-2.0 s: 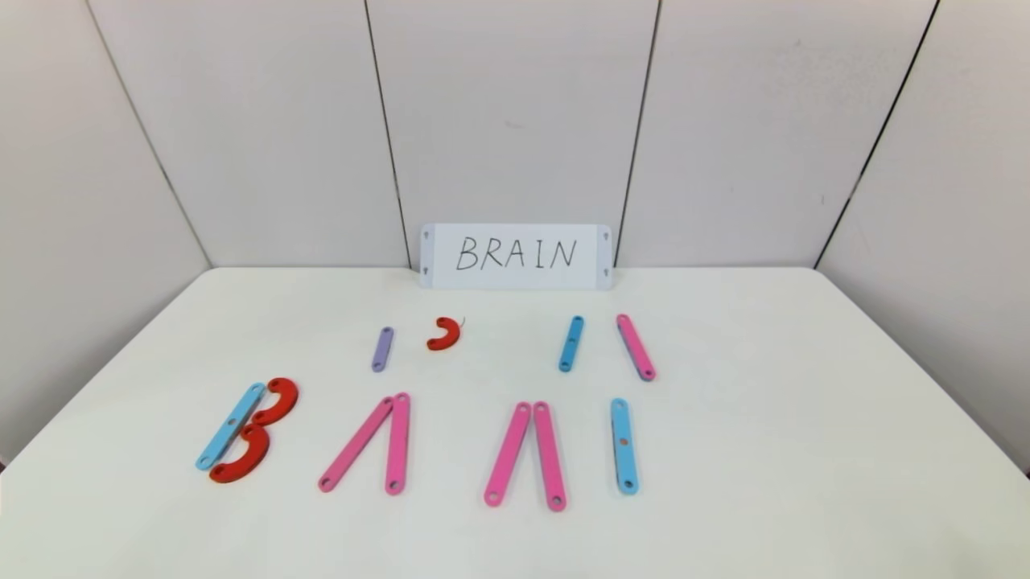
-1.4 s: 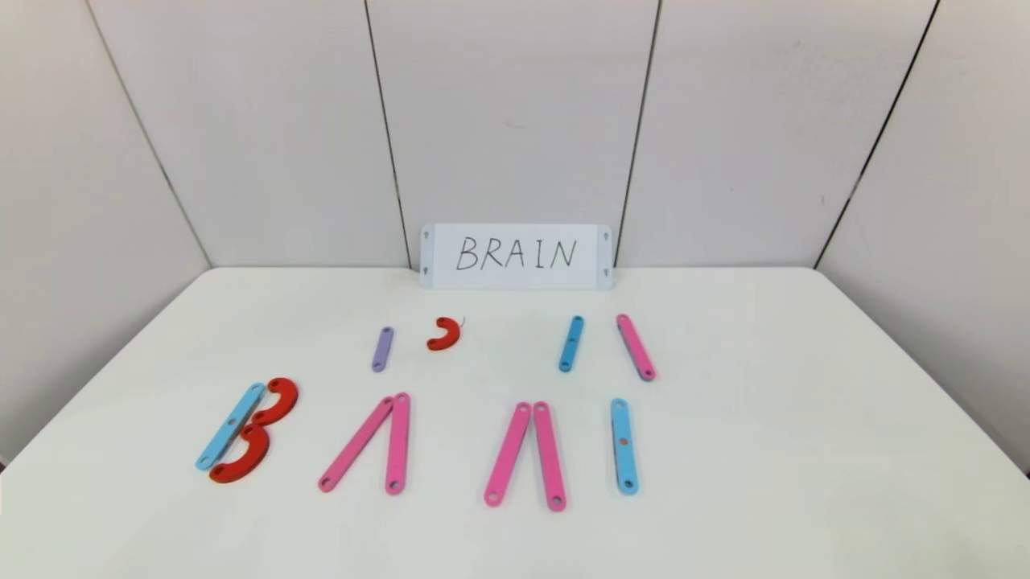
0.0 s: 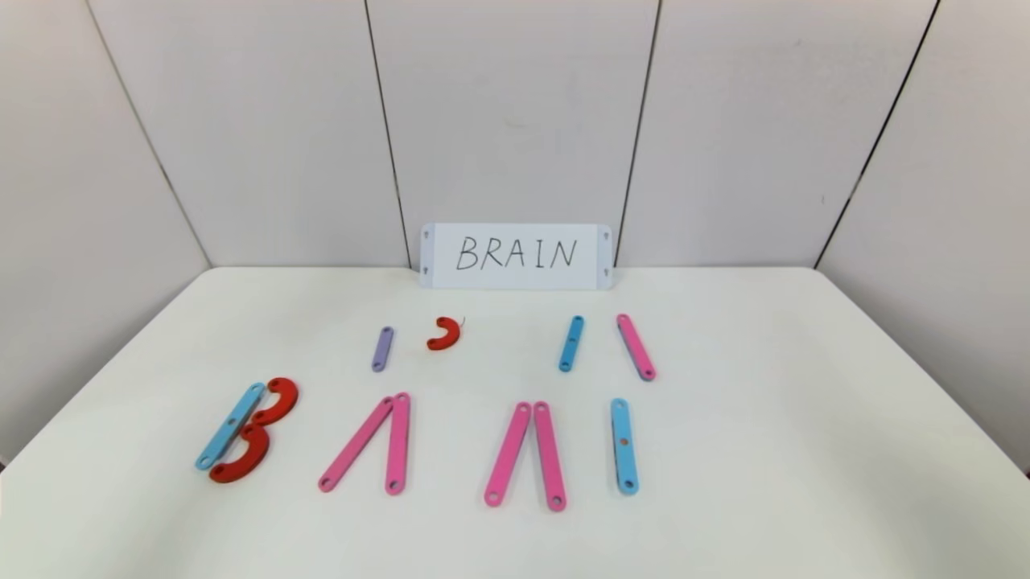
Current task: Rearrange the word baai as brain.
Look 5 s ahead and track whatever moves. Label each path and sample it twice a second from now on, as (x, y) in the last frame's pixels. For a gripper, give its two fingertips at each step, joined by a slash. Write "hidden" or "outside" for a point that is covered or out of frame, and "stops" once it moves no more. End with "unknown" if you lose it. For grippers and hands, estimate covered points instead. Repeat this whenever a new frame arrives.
robot's left gripper: outside (84, 113)/(178, 99) (127, 256)/(214, 260) (160, 371)/(239, 384) (220, 400)/(288, 425) (238, 416)/(303, 441) (258, 433)/(320, 461) (286, 439)/(345, 471) (292, 445)/(350, 480) (305, 435)/(362, 470) (316, 429)/(372, 466)
robot's right gripper: outside outside (930, 196)/outside (814, 263)/(908, 274) (769, 277)/(854, 287) (776, 325)/(862, 323) (785, 336)/(871, 329) stops

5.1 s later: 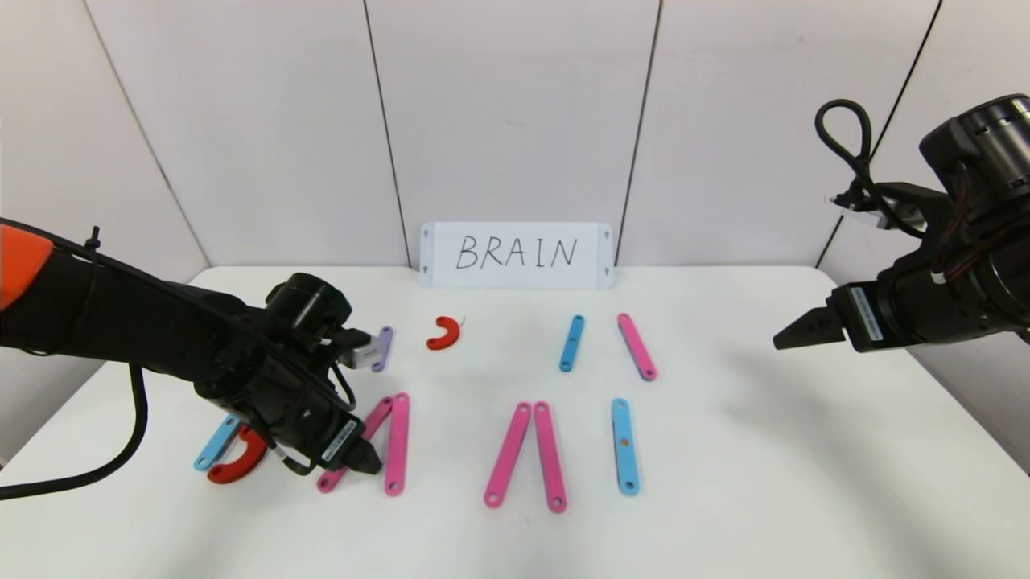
long pink strip: (354, 444) (354, 444) (353, 444) (351, 426) (343, 380) (333, 346) stops
robot's left gripper: (317, 427)/(373, 463) (322, 420)/(377, 454) (337, 431)/(359, 445) (344, 438)/(352, 443) (340, 360)/(349, 362) (324, 341)/(332, 341) (331, 335)/(340, 334) (324, 334)/(332, 333) (317, 335)/(339, 333) (294, 329)/(355, 321) (280, 335)/(351, 325)

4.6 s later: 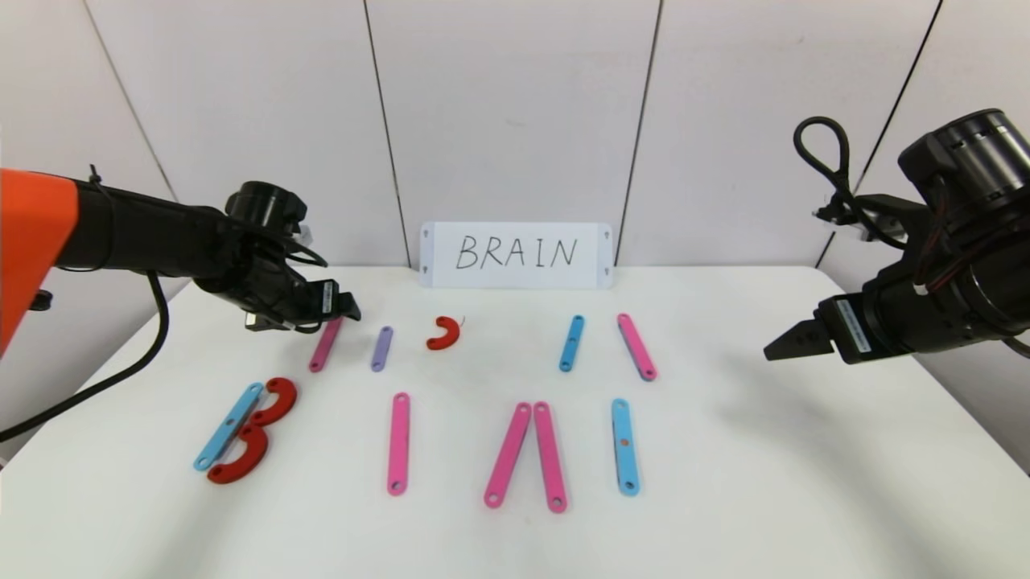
robot's left gripper: (290, 325)/(354, 316) (274, 344)/(346, 333) (275, 389)/(356, 379) (304, 416)/(386, 408) (335, 431)/(414, 425) (342, 440)/(420, 438) (349, 440)/(426, 439) (349, 440)/(426, 439) (347, 436)/(424, 436) (343, 431)/(420, 433) (353, 431)/(428, 435)

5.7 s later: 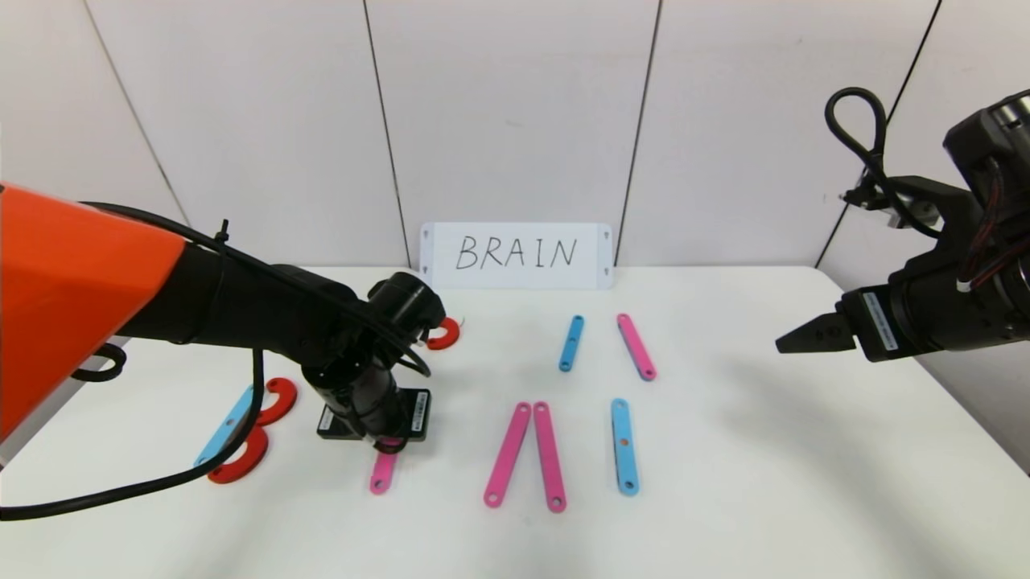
long pink strip: (389, 444) (402, 415) (415, 387) (451, 362) (480, 348) (499, 357) (502, 363) stops
robot's left gripper: (385, 435)/(398, 435) (390, 423)/(401, 423) (408, 383)/(419, 384) (444, 354)/(454, 355) (478, 339)/(488, 340) (496, 350)/(506, 352) (499, 354)/(508, 356) (499, 355)/(513, 359) (476, 347)/(531, 358) (371, 305)/(439, 311) (289, 307)/(366, 307)
robot's right gripper: (790, 341)/(877, 327) (790, 341)/(877, 327) (789, 342)/(875, 329) (790, 346)/(875, 330) (796, 354)/(880, 333) stops

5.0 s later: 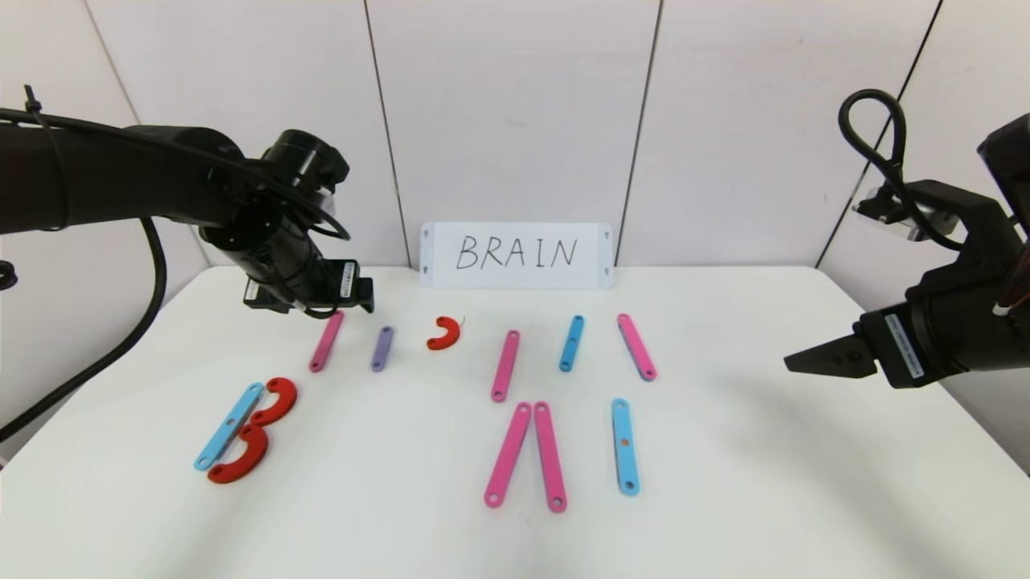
robot's left gripper: (289, 307)/(366, 307) (270, 316)/(347, 309) (279, 322)/(352, 313) (282, 328)/(353, 318) (280, 334)/(349, 324) (278, 339)/(346, 328) (280, 342)/(347, 331) (286, 343)/(352, 333) stops

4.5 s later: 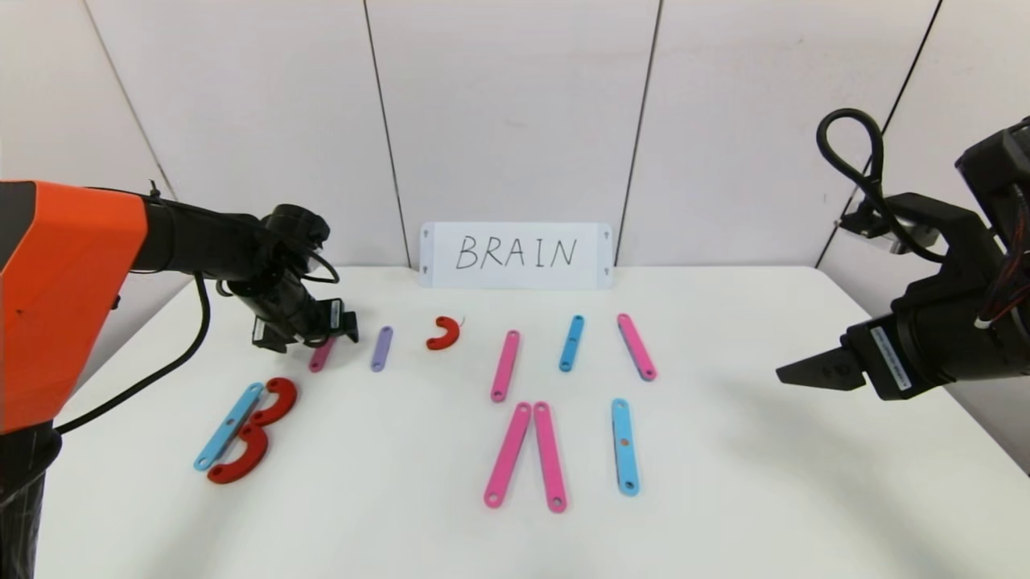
long pink strip: (327, 341) (327, 340) (328, 340) (327, 336) (324, 328) (317, 337) (297, 381) (299, 410) (307, 431) (324, 434) (335, 434)
robot's left gripper: (287, 347)/(352, 338) (288, 349)/(352, 340) (308, 346)/(337, 341) (320, 345)/(328, 343) (318, 336)/(327, 334) (310, 342)/(319, 340) (286, 387)/(297, 386) (290, 421)/(302, 422) (297, 435)/(308, 435) (313, 440)/(323, 440) (325, 440)/(335, 440)

